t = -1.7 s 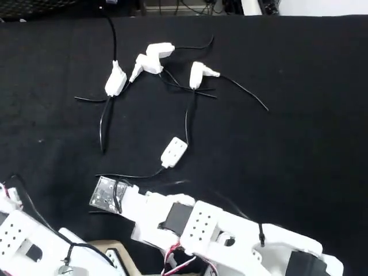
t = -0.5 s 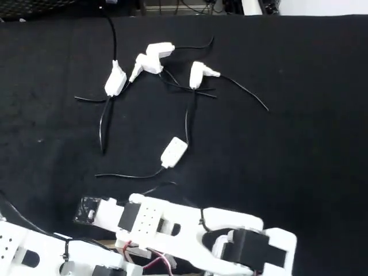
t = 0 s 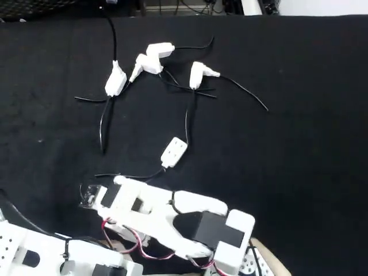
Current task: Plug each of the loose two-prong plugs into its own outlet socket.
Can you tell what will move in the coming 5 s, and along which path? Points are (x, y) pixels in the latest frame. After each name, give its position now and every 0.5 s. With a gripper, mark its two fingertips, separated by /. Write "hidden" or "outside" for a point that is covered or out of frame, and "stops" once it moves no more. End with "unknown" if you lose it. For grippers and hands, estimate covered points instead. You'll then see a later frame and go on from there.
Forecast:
left gripper: (17, 262)/(20, 258) (20, 257)/(23, 253) (23, 252)/(26, 249) (26, 247)/(29, 244) (30, 243)/(33, 239) (33, 239)/(36, 236) (33, 239)/(36, 236) (33, 239)/(36, 236) (33, 239)/(36, 236) (37, 234)/(40, 231) (42, 227)/(46, 223)
right gripper: (129, 225)/(131, 219) (145, 201)/(148, 195) (160, 177)/(166, 172) (176, 166)/(182, 162) (191, 165)/(197, 161) (203, 165)/(210, 162) (205, 170)/(211, 167) (206, 174)/(213, 171) (204, 169)/(211, 166) (192, 142)/(199, 139) (176, 122)/(184, 118)

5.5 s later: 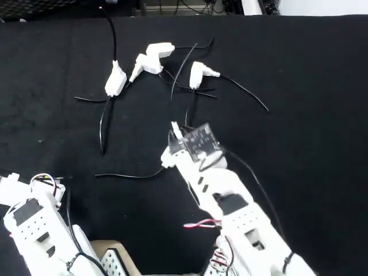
white two-prong plug with black cord: (177, 131) (179, 129) (177, 132) hidden hidden (171, 124) (171, 125) (155, 139) (156, 139) (162, 133) (171, 134)
left gripper: (44, 228)/(47, 224) (44, 228)/(47, 224) (44, 228)/(47, 224) (44, 228)/(47, 224) (44, 228)/(47, 224) (44, 228)/(47, 224) (44, 228)/(47, 224) (44, 228)/(47, 224) (44, 228)/(47, 224) (48, 226)/(51, 223) (53, 225)/(56, 222)
right gripper: (171, 129)/(181, 125) (171, 126)/(179, 120) (170, 129)/(179, 123) (165, 126)/(173, 120) (162, 122)/(171, 117) (163, 121)/(173, 118) (162, 121)/(170, 116) (146, 136)/(154, 129) (147, 136)/(155, 130) (154, 130)/(162, 124) (163, 130)/(172, 125)

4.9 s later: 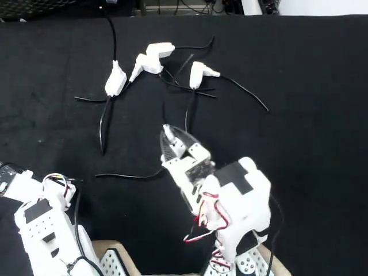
left gripper: (53, 225)/(56, 222) (53, 225)/(56, 222) (53, 225)/(56, 222) (53, 225)/(56, 222) (53, 225)/(56, 222) (53, 225)/(56, 222) (53, 225)/(56, 222) (54, 215)/(58, 212) (83, 184)/(91, 184) (118, 148)/(131, 152) (154, 113)/(171, 120)
right gripper: (162, 131)/(171, 125) (167, 129)/(177, 125) (167, 131)/(175, 126) (168, 131)/(180, 123) (168, 131)/(185, 120) (168, 128)/(186, 116) (209, 81)/(236, 82) (296, 124)/(318, 131) (300, 151)/(317, 156) (281, 167)/(294, 169) (262, 183)/(271, 183)

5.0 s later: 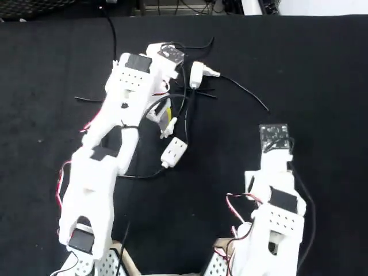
left gripper: (154, 113)/(171, 120) (163, 118)/(179, 126) (168, 115)/(185, 123) (170, 113)/(185, 118) (170, 113)/(184, 116) (168, 114)/(181, 116) (162, 112)/(175, 114) (162, 114)/(176, 116) (164, 117)/(180, 120) (166, 119)/(182, 122) (166, 118)/(179, 121)

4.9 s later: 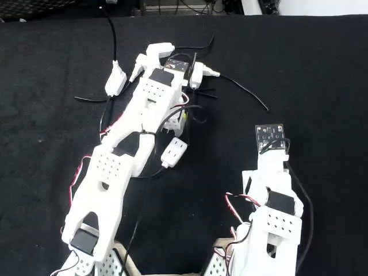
left gripper: (166, 119)/(179, 122) (166, 114)/(178, 117) (165, 114)/(177, 117) (167, 115)/(180, 119) (169, 113)/(181, 117) (169, 108)/(181, 112) (169, 103)/(182, 107) (165, 100)/(178, 104) (158, 99)/(172, 103) (156, 103)/(169, 106) (170, 124)/(183, 130)

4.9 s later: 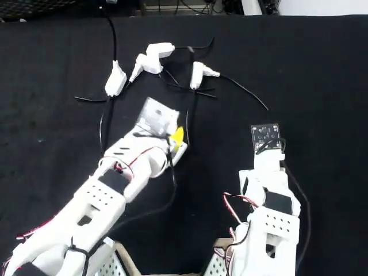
white two-prong plug with black cord: hidden (174, 139) (174, 137) (174, 135) (177, 133) (188, 135) (200, 139) (201, 142) (205, 148) (203, 146) (201, 144)
left gripper: (169, 121)/(182, 127) (171, 133)/(185, 141) (171, 131)/(186, 138) (171, 128)/(186, 136) (174, 127)/(189, 134) (184, 127)/(201, 136) (196, 131)/(213, 141) (198, 134)/(214, 144) (203, 140)/(218, 151) (201, 138)/(216, 151) (199, 136)/(215, 150)
right gripper: (257, 183)/(264, 183) (257, 183)/(264, 183) (256, 183)/(263, 182) (255, 182)/(261, 182) (253, 177)/(260, 177) (249, 152)/(255, 151) (235, 136)/(240, 135) (220, 135)/(224, 134) (217, 127)/(221, 125) (209, 134)/(213, 132) (208, 135)/(212, 133)

